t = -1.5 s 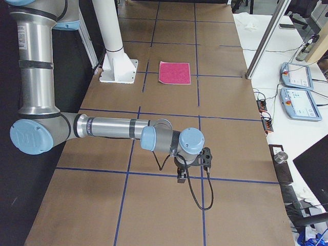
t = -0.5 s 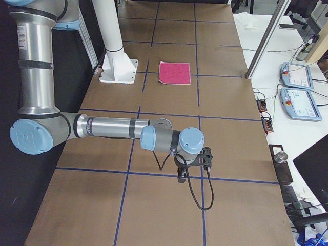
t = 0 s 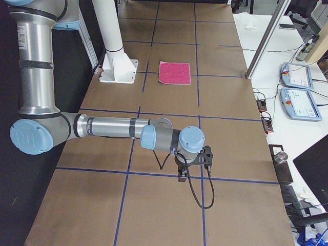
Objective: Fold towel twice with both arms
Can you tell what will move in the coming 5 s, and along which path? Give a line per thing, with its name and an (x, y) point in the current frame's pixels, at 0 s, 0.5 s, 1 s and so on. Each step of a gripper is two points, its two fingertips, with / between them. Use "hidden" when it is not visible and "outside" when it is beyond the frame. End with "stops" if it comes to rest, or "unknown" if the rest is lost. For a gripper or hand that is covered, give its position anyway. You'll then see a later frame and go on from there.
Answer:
robot's left gripper: outside outside outside/(186, 1) (189, 15)/(188, 19) (180, 36)/(183, 40) (169, 50)/(171, 54) (163, 55)/(165, 59) stops
robot's right gripper: (180, 157)/(180, 176) (186, 146)/(188, 165) (196, 119)/(197, 134) (198, 98)/(200, 111) (192, 84)/(191, 96) (179, 79)/(177, 90) (171, 77)/(168, 87) (164, 75)/(160, 84) (161, 77)/(157, 85) stops

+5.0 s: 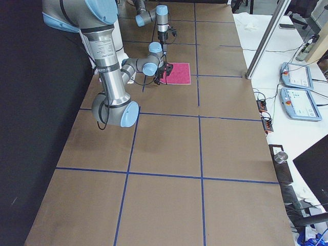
robot's left gripper: (163, 54)/(164, 57) (162, 53)/(164, 57) (162, 53)/(164, 57) (162, 53)/(164, 57) (162, 53)/(164, 57) (162, 54)/(163, 58) (159, 58)/(161, 62) (160, 60)/(162, 63) (161, 60)/(162, 64) stops
robot's right gripper: (162, 79)/(159, 84) (161, 79)/(158, 84) (161, 79)/(159, 83) (162, 80)/(160, 83) (161, 81)/(161, 82) (161, 79)/(161, 80) stops

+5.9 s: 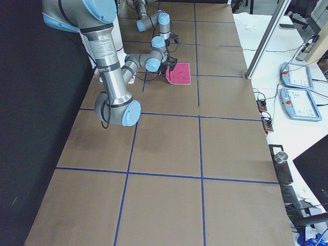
pink and grey towel: (178, 73) (180, 73) (181, 73) (183, 73) (184, 73) (185, 73) stops
robot's left gripper: (165, 61)/(165, 61) (172, 58)/(172, 58) (175, 57)/(175, 57) (181, 60)/(181, 60) (186, 61)/(186, 61) (187, 60)/(187, 61) (189, 55)/(193, 59) (188, 52)/(192, 56) (187, 45)/(189, 50) (189, 42)/(192, 47) (189, 42)/(192, 47)
robot's right gripper: (164, 76)/(164, 76) (170, 77)/(170, 77) (176, 76)/(176, 77) (184, 76)/(184, 76) (190, 77)/(190, 77) (193, 78)/(193, 78) (198, 76)/(194, 81) (199, 72)/(193, 81) (188, 74)/(183, 83) (180, 80)/(175, 88) (180, 80)/(176, 88)

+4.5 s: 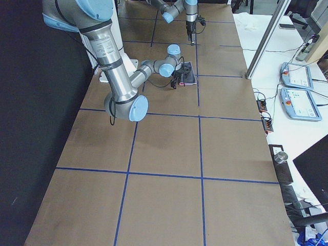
robot's left gripper: (189, 42)/(192, 47) (189, 42)/(192, 47) (189, 42)/(192, 46) (189, 42)/(192, 47) (189, 42)/(191, 47) (182, 48)/(185, 54) (176, 56)/(179, 61) (177, 59)/(180, 64) (178, 62)/(180, 65) stops
robot's right gripper: (179, 80)/(175, 88) (180, 79)/(176, 88) (182, 80)/(177, 87) (181, 82)/(179, 86) (183, 81)/(181, 86) (186, 79)/(183, 84) (189, 76)/(185, 84) (192, 74)/(186, 83) stops

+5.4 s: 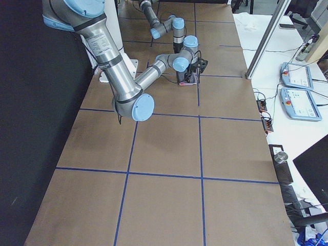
pink and grey towel: (187, 73) (187, 74) (187, 74) (187, 75) (188, 77) (189, 79) stops
robot's left gripper: (177, 63)/(178, 65) (177, 64)/(177, 64) (178, 65)/(178, 65) (181, 68)/(181, 68) (186, 72)/(186, 72) (190, 77)/(190, 77) (188, 81)/(188, 81) (187, 81)/(188, 83) (190, 74)/(194, 80) (195, 55)/(199, 60) (195, 28)/(196, 33)
robot's right gripper: (194, 73)/(188, 82) (194, 74)/(188, 83) (194, 75)/(188, 84) (192, 75)/(187, 84) (190, 77)/(185, 87) (189, 80)/(184, 90) (190, 81)/(184, 90) (190, 80)/(185, 90) (190, 81)/(185, 91) (188, 87)/(185, 97) (189, 105)/(188, 117)

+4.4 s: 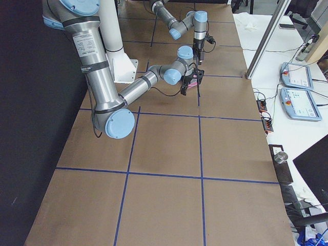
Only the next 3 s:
robot's left gripper: (194, 62)/(198, 67) (195, 36)/(197, 40) (194, 10)/(194, 16) outside outside outside outside
robot's right gripper: (189, 84)/(185, 95) (188, 98)/(187, 110) (190, 121)/(193, 134) (186, 139)/(188, 156) (177, 156)/(178, 174) (177, 156)/(178, 174) (179, 152)/(178, 171)

